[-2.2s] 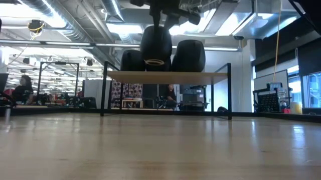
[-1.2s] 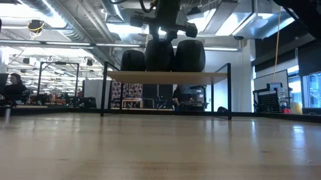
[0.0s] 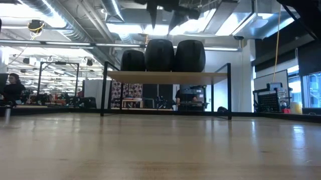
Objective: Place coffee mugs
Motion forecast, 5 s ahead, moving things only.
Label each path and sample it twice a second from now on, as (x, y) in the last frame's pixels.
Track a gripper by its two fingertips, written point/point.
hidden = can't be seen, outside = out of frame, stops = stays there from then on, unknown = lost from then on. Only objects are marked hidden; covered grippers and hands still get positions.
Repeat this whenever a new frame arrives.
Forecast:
wide glossy dark mug: hidden hidden hidden hidden hidden hidden hidden hidden (17, 69) (17, 87) (13, 88)
robot's left gripper: outside outside outside outside outside outside outside outside (0, 60)/(0, 60) (9, 77)/(8, 77) (7, 78)/(1, 75)
robot's right gripper: (154, 33)/(166, 36) outside/(135, 1) outside outside outside outside outside outside outside outside outside

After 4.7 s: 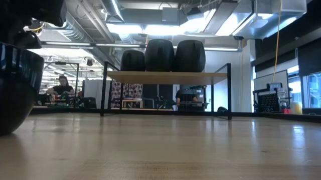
wide glossy dark mug: (14, 87) (13, 88) (13, 88) (13, 88) (13, 88) (13, 88) (16, 88) (17, 88) (17, 88) (17, 88) (21, 88)
robot's left gripper: (6, 76)/(5, 76) (1, 76)/outside (15, 35)/(6, 24) outside outside outside outside outside outside outside outside
robot's right gripper: outside outside outside outside outside/(96, 19) (65, 68)/(74, 74) (48, 78)/(50, 79) (42, 78)/(42, 78) (27, 69)/(27, 69) (20, 75)/(20, 75) (54, 77)/(54, 77)

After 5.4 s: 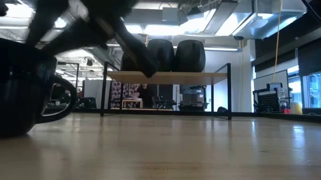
wide glossy dark mug: (25, 88) (27, 89) (27, 89) (27, 89) (22, 86) (16, 84) (18, 76) (46, 41) (103, 28) (123, 40) (128, 50)
robot's right gripper: (27, 65)/(27, 65) (60, 53)/(60, 53) (68, 58)/(91, 74) (63, 64)/(91, 77) (40, 98)/(67, 103) (3, 94)/(26, 100) (9, 99)/(18, 101) (68, 40)/(75, 43) (108, 21)/(113, 23) (124, 36)/(127, 37) (129, 47)/(132, 48)

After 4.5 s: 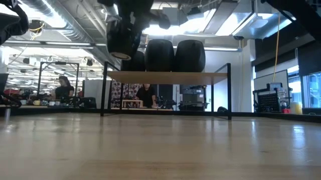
wide glossy dark mug: (123, 40) (128, 50) (129, 53) (128, 56) stops
robot's right gripper: (124, 36)/(127, 37) (129, 47)/(132, 48) (130, 53)/(133, 53) (128, 54)/(132, 55) (122, 53)/(134, 56) (122, 36)/(134, 40) (145, 16)/(156, 21) (177, 21)/(177, 21) outside outside outside

